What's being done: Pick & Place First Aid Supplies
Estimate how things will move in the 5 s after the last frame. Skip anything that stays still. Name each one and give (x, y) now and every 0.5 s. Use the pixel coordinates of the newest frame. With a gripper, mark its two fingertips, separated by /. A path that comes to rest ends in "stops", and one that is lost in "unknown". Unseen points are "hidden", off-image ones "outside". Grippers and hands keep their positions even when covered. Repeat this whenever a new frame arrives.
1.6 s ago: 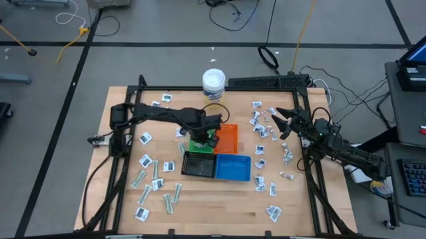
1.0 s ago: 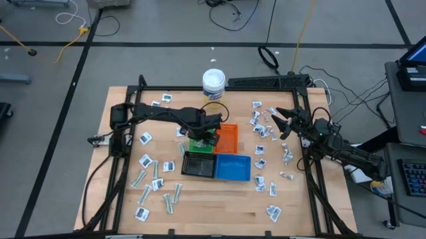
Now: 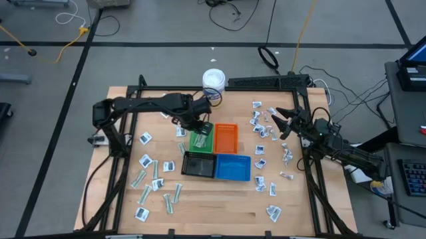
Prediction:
long wrapped bandage: (156, 169) (156, 169) (156, 169) (156, 169) (156, 169) (155, 170) (155, 169) (154, 168) (163, 160) (175, 151) (187, 141)
robot's left gripper: (195, 129)/(200, 131) (177, 142)/(182, 145) (160, 154)/(167, 156) (151, 161)/(156, 163) (150, 164)/(156, 166) (153, 165)/(159, 167) (157, 168)/(157, 168) (156, 165)/(156, 165) (153, 157)/(153, 157) (162, 149)/(162, 149) (181, 140)/(181, 140)

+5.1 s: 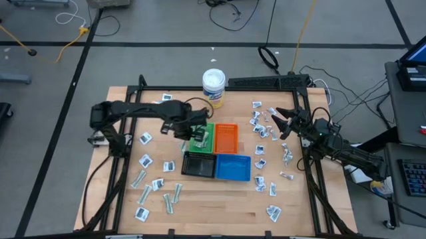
long wrapped bandage: (190, 139) (196, 139) (202, 139) (206, 140) stops
robot's left gripper: (185, 139)/(185, 139) (196, 129)/(196, 129) (203, 132)/(203, 132) (205, 136)/(206, 136) (203, 135)/(208, 136) (201, 135)/(209, 136) (192, 129)/(200, 131) (175, 138)/(184, 139) (173, 140)/(182, 141) (178, 144)/(187, 144) (173, 146)/(182, 146)

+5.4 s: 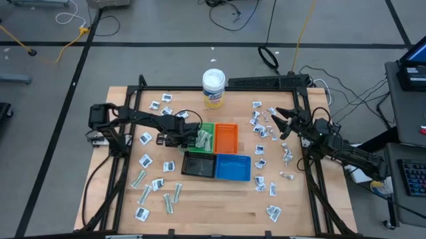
long wrapped bandage: (182, 150) (178, 149) (166, 145) (177, 141) (195, 138) stops
robot's left gripper: (175, 147)/(182, 147) (179, 146)/(179, 146) (166, 143)/(166, 143) (177, 139)/(177, 139) (197, 133)/(197, 133) (201, 136)/(202, 136) (199, 134)/(205, 136) (196, 132)/(203, 137) (179, 135)/(186, 141) (157, 149)/(165, 155) (143, 161)/(150, 167)

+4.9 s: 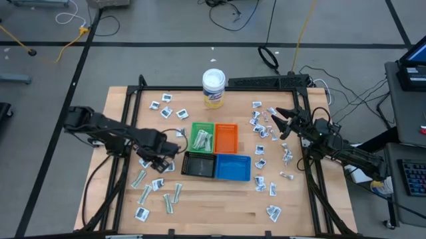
long wrapped bandage: (138, 179) (138, 179) (138, 179) (139, 180) (147, 179) (154, 173) (164, 163) (187, 148) (200, 140) stops
robot's left gripper: (144, 159)/(152, 166) (140, 168)/(147, 174) (138, 171)/(146, 177) (144, 177)/(146, 179) (149, 178)/(149, 178) (154, 172)/(154, 172) (167, 159)/(167, 159) (192, 141)/(192, 141) (205, 132)/(205, 132) (204, 133)/(204, 133) (201, 132)/(207, 134)

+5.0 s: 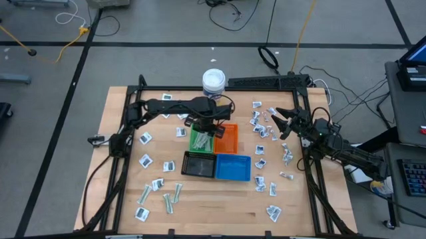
long wrapped bandage: (144, 195) (144, 195) (144, 195) (144, 195) (144, 195) (144, 195) (144, 195) (145, 195) (149, 194) (155, 187) (173, 164)
robot's left gripper: (201, 132)/(207, 134) (196, 129)/(205, 133) (181, 143)/(190, 146) (162, 165)/(170, 170) (149, 182)/(158, 187) (139, 194)/(148, 198) (140, 192)/(149, 196) (142, 192)/(149, 196) (146, 197)/(146, 197) (154, 185)/(154, 185) (172, 160)/(172, 160)

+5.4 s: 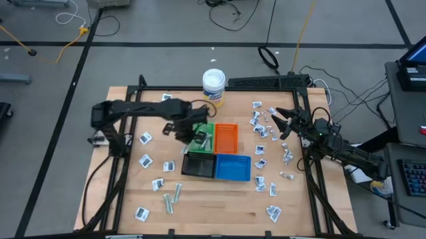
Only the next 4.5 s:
long wrapped bandage: (187, 145) (199, 139) stops
robot's left gripper: (187, 143)/(187, 143) (198, 136)/(198, 136) (199, 135)/(203, 136) (193, 134)/(203, 136) (180, 143)/(190, 143) (168, 166)/(179, 165) (160, 184)/(171, 182) (155, 195)/(167, 193) (157, 197)/(168, 196) (161, 198)/(170, 197)

